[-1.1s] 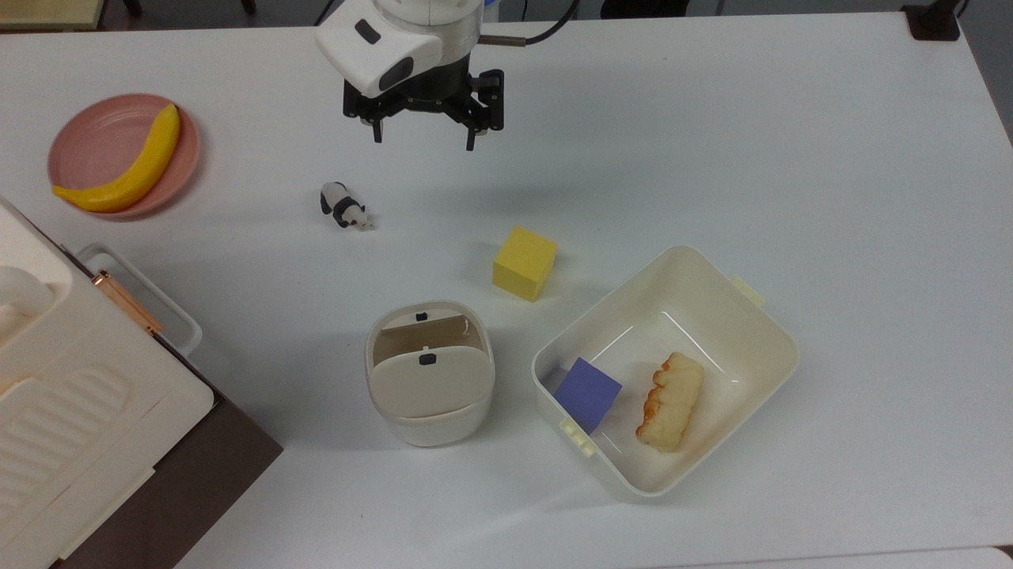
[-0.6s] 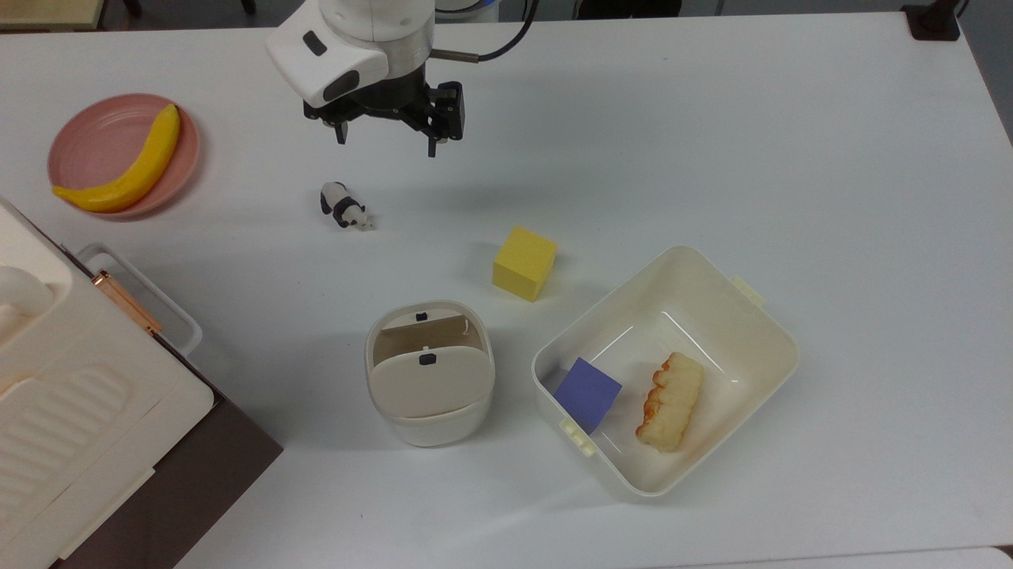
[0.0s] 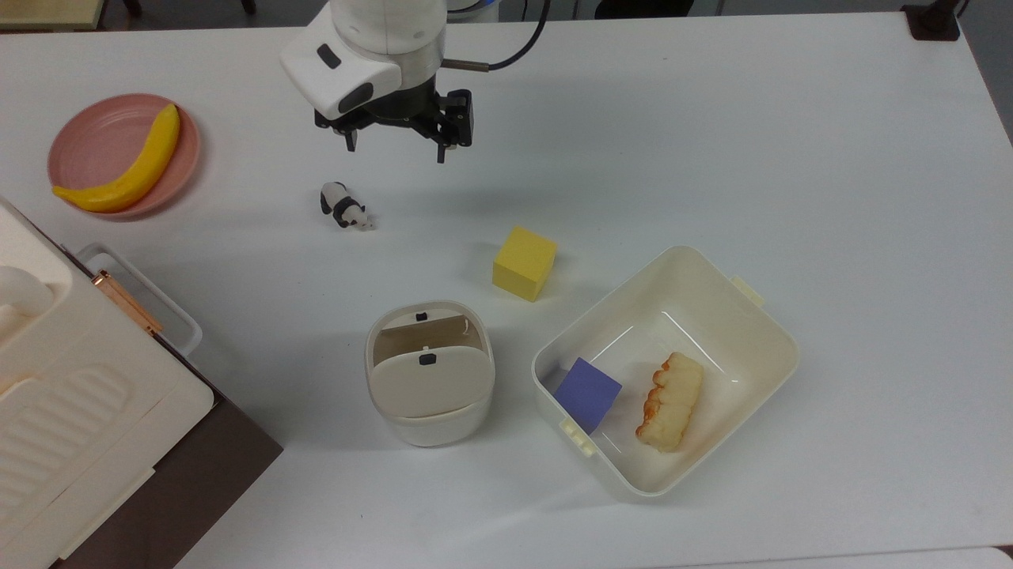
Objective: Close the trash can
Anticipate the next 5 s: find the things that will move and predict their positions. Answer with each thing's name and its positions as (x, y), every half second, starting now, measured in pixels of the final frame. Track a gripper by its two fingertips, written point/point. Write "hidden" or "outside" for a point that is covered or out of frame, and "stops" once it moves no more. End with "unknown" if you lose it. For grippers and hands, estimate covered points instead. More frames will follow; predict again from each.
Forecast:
white trash can lid: (432, 381) (432, 381) (432, 381) (432, 381) (432, 381) (428, 366) stops
gripper: (358, 148)/(439, 159) (397, 191)/(464, 195) (446, 264)/(447, 264) (435, 317)/(436, 317) (419, 375)/(420, 375) (433, 349)/(434, 350) (432, 342)/(433, 342) (439, 340)/(440, 340) (431, 235)/(447, 236) (393, 117)/(478, 122) (391, 116)/(477, 121)

